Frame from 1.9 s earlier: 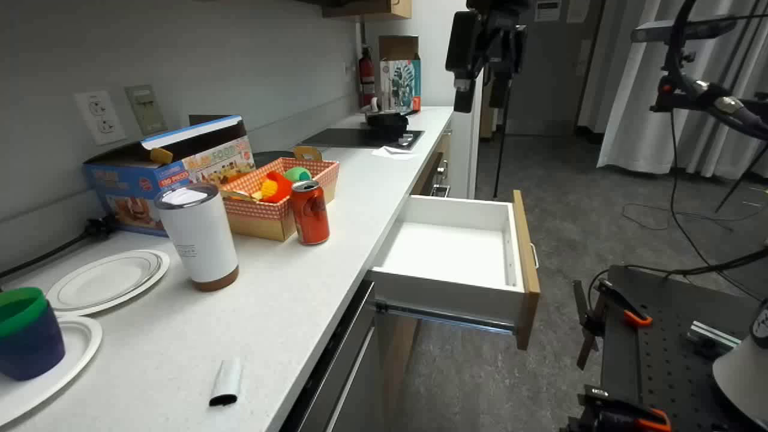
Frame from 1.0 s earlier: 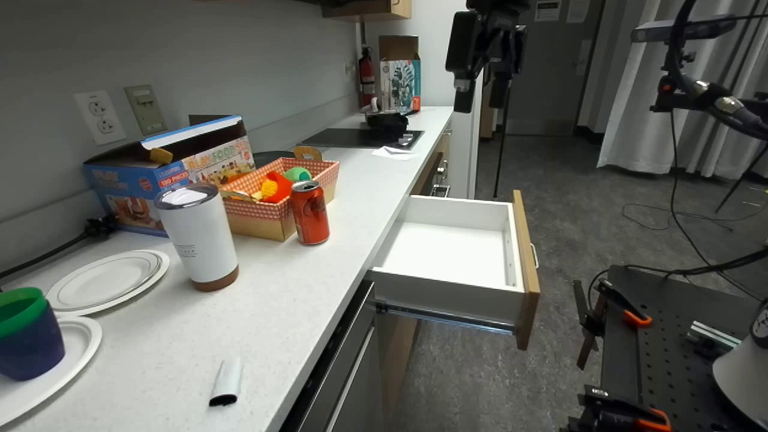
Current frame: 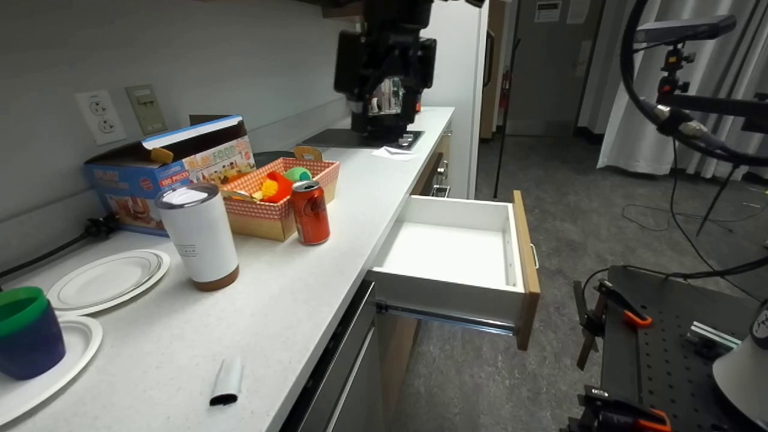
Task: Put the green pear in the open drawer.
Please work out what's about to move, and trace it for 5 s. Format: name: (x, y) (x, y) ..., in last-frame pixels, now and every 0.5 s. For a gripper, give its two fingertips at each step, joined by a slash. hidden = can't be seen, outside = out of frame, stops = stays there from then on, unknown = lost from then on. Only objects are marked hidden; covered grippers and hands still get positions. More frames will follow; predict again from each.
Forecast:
green toy pear: (296, 179) (296, 179) (296, 179) (296, 179) (296, 179) (296, 179) (296, 179) (296, 179) (296, 179) (294, 179) (289, 154)
gripper: (405, 122)/(361, 132) (399, 124)/(355, 135) (378, 97)/(333, 100) (340, 121)/(299, 121) (339, 120)/(297, 121) (327, 127)/(287, 124) (319, 148)/(281, 142) (320, 159)/(286, 152) (318, 173)/(284, 165) (305, 179)/(286, 174) (293, 153)/(289, 152)

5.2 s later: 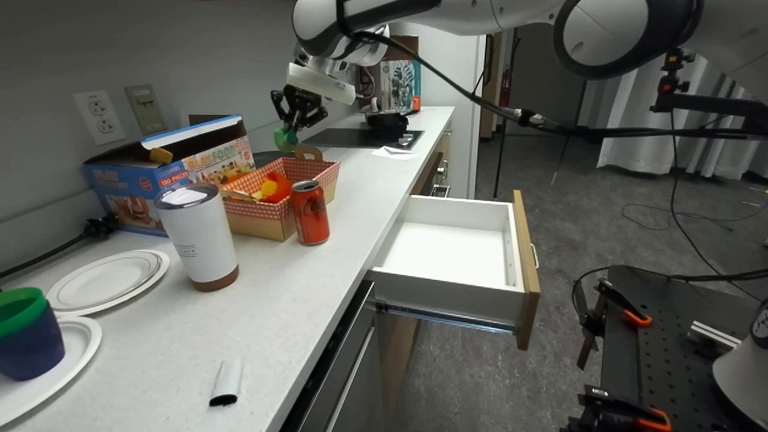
green toy pear: (286, 139) (319, 102) (378, 113) (429, 151) (449, 183) (454, 204) (458, 224) (460, 239) (459, 248) (458, 256) (459, 256)
gripper: (292, 136)/(288, 135) (324, 98)/(321, 97) (387, 108)/(383, 108) (436, 149)/(433, 149) (455, 181)/(451, 181) (464, 208)/(461, 209) (468, 226)/(464, 227) (463, 229)/(439, 233) (451, 200)/(416, 203) (453, 173)/(418, 176) (467, 162)/(433, 165)

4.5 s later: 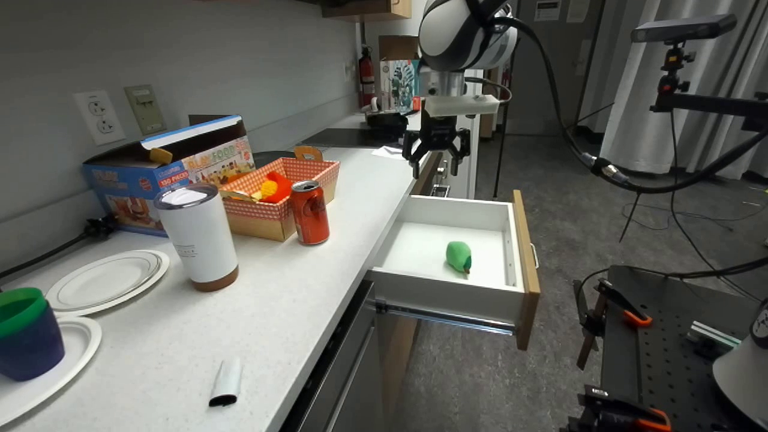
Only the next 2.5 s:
gripper: (452, 174)/(417, 178) (466, 162)/(431, 166) (472, 161)/(438, 165) stops

